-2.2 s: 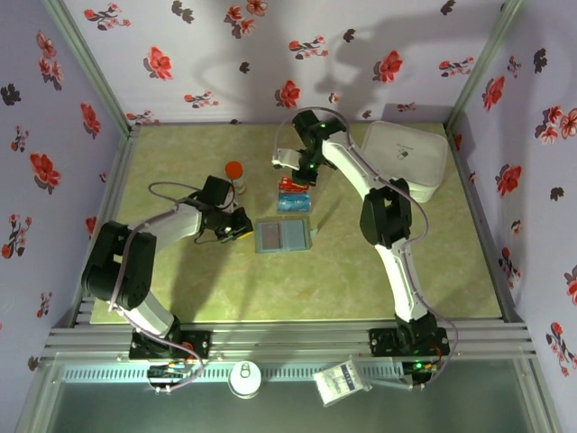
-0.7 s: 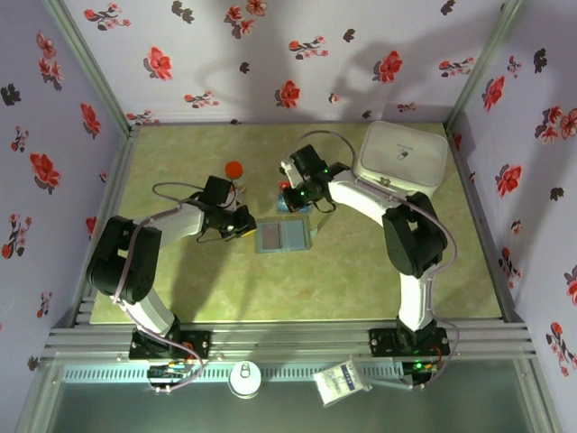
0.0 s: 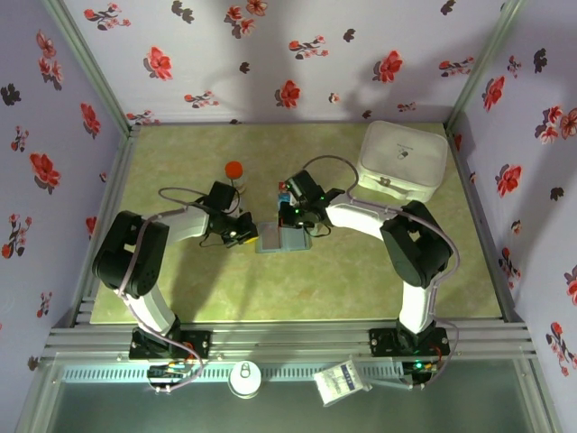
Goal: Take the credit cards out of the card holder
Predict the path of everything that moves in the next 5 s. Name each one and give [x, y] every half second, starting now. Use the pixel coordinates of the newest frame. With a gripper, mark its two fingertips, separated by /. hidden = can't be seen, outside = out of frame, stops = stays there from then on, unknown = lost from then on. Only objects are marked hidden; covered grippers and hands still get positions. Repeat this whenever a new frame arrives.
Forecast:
robot's left gripper: [256, 235]/[257, 235] [256, 236]/[256, 236] [256, 236]/[256, 235] [256, 236]/[256, 235] [256, 236]/[256, 235] [255, 232]/[256, 231] [264, 231]/[269, 228] [267, 232]/[272, 228] [271, 231]/[273, 229] [284, 226]/[287, 225] [293, 226]/[298, 223]
robot's right gripper: [280, 221]/[281, 221] [270, 226]/[275, 227] [270, 233]/[274, 234] [274, 236]/[278, 237] [278, 235]/[282, 236] [279, 234]/[282, 236] [280, 234]/[282, 235] [280, 234]/[282, 235] [281, 234]/[284, 235] [297, 222]/[300, 224] [306, 228]/[309, 229]

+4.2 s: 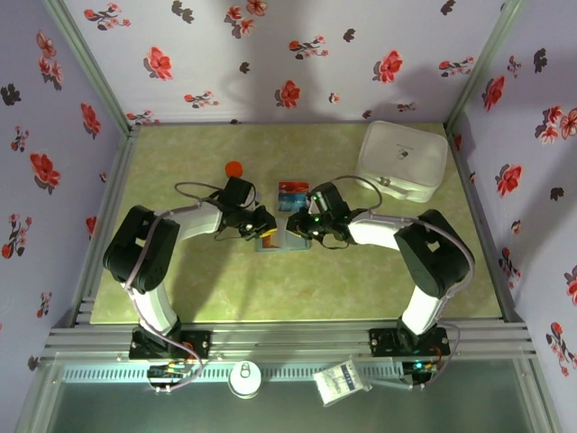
robot's left gripper: [274, 229]/[277, 227] [289, 225]/[292, 223] [294, 223]/[300, 220] [285, 223]/[291, 220] [262, 230]/[268, 226] [262, 231]/[263, 231] [260, 236]/[261, 236] [261, 235]/[261, 235] [261, 235]/[261, 235] [261, 235]/[261, 235] [265, 231]/[265, 231]
robot's right gripper: [286, 227]/[289, 229] [302, 224]/[305, 226] [306, 228]/[310, 229] [301, 228]/[305, 230] [280, 230]/[284, 231] [277, 232]/[282, 233] [275, 230]/[279, 232] [273, 233]/[277, 234] [273, 233]/[277, 234] [276, 233]/[280, 234] [278, 233]/[283, 234]

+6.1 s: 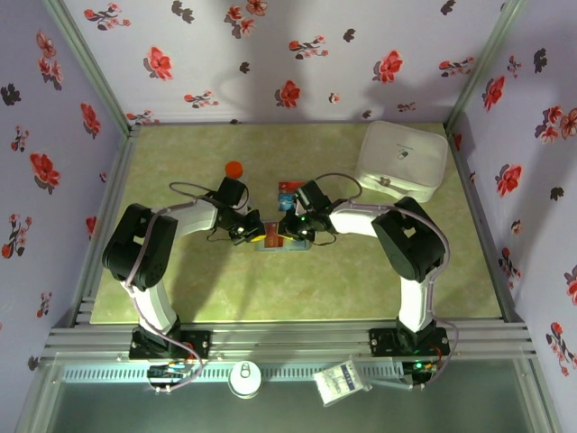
red credit card: [274, 235] [275, 234] [281, 233] [284, 233] [286, 233] [286, 234] [285, 234] [289, 233] [298, 218] [302, 200] [299, 186]
robot's left gripper: [264, 235]/[264, 235] [264, 234]/[264, 234] [264, 234]/[264, 234] [264, 234]/[264, 234] [264, 234]/[264, 234] [264, 234]/[264, 234] [264, 234]/[265, 234] [264, 234]/[265, 234] [264, 234]/[264, 234] [263, 230]/[264, 229] [253, 227]/[254, 227]
robot's right gripper: [278, 234]/[281, 235] [280, 233]/[281, 233] [288, 231]/[289, 231] [290, 229]/[290, 229] [292, 230]/[293, 230] [288, 229]/[289, 229] [286, 231]/[288, 232] [289, 231]/[289, 231] [300, 218]/[301, 218] [304, 201]/[305, 200] [302, 184]/[302, 183]

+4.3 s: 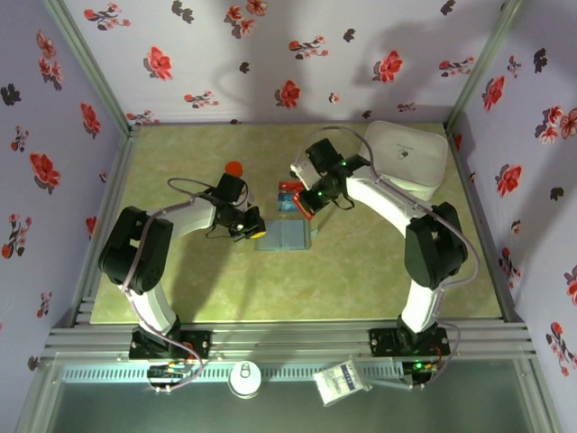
red credit card: [304, 207] [300, 191] [298, 179] [296, 183] stops
robot's left gripper: [264, 231]/[265, 231] [257, 226]/[258, 226] [251, 227]/[252, 226] [249, 228]/[249, 227] [246, 227]/[249, 225] [223, 218]/[242, 208] [202, 218]/[227, 205] [168, 211]/[195, 197] [149, 205]/[180, 195] [155, 203]/[185, 197] [156, 201]/[187, 196]
robot's right gripper: [304, 205]/[305, 205] [302, 191]/[302, 190] [298, 177]/[298, 176] [297, 181]/[297, 178] [299, 183]/[301, 177] [308, 188]/[318, 175] [328, 206]/[343, 195] [361, 205]/[392, 198] [379, 199]/[411, 200] [390, 198]/[421, 204] [389, 196]/[419, 201]

